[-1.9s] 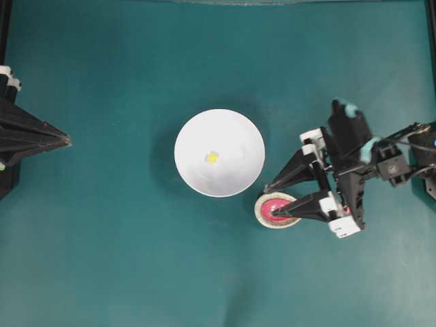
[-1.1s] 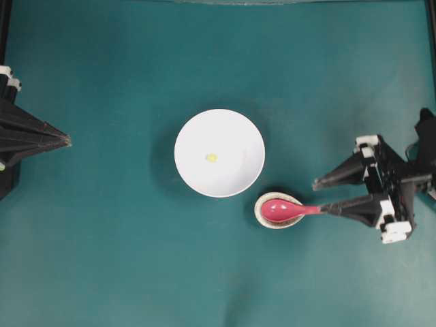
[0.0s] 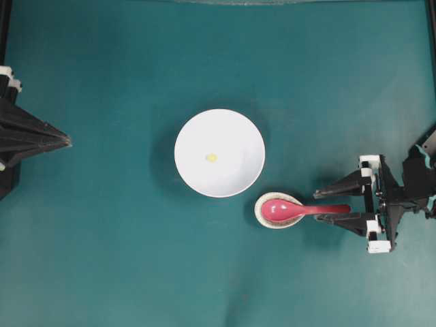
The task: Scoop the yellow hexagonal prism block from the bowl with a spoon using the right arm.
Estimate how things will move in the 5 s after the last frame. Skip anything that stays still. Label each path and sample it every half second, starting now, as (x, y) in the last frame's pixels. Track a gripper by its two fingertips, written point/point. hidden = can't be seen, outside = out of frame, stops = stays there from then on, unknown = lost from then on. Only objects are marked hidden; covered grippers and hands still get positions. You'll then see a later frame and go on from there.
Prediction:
red spoon: (302, 210) (302, 210) (302, 210) (302, 210) (302, 210) (302, 210) (303, 209) (296, 181) (285, 156) (271, 141) (251, 152)
left gripper: (71, 140)/(71, 144) (71, 140)/(71, 144) (71, 140)/(71, 144) (71, 140)/(71, 144) (71, 140)/(71, 144) (71, 140)/(71, 144) (71, 140)/(71, 144) (71, 140)/(71, 144) (73, 141)/(73, 145) (76, 139)/(76, 143) (80, 129)/(80, 133)
right gripper: (314, 195)/(315, 217) (312, 199)/(313, 221) (313, 200)/(313, 221) (312, 202)/(313, 221) (312, 203)/(312, 220) (312, 204)/(312, 219) (314, 201)/(314, 214) (308, 174)/(308, 186) (298, 147)/(298, 159) (284, 130)/(283, 142) (262, 142)/(261, 152)

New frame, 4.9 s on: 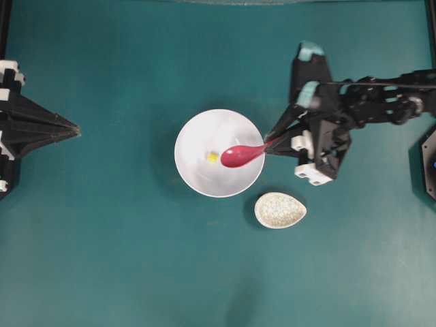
red spoon: (253, 151) (245, 157) (248, 157) (241, 154) (232, 149) (222, 143) (222, 142) (222, 141) (224, 140) (225, 140) (230, 138)
yellow hexagonal block: (212, 157) (212, 157) (212, 157) (207, 156) (199, 151) (190, 143) (195, 143) (199, 144) (201, 142) (202, 142) (206, 140)
right gripper: (265, 140)/(265, 151) (254, 146)/(252, 157) (254, 146)/(253, 157) (250, 145)/(249, 155) (241, 141)/(241, 151) (233, 134)/(232, 144) (233, 133)/(231, 143) (233, 133)/(231, 143) (235, 131)/(234, 142) (236, 131)/(235, 141) (242, 129)/(240, 140)

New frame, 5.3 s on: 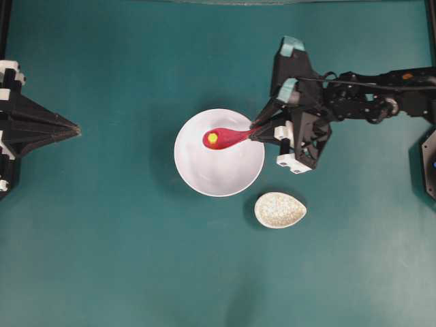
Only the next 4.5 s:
red spoon: (237, 136) (245, 134) (243, 130) (241, 121) (242, 119) stops
yellow hexagonal block: (213, 138) (221, 137) (218, 133) (213, 124) (213, 122) stops
right gripper: (251, 126)/(249, 137) (259, 125)/(259, 137) (259, 120)/(258, 133) (258, 110)/(257, 124) (259, 107)/(259, 121) stops

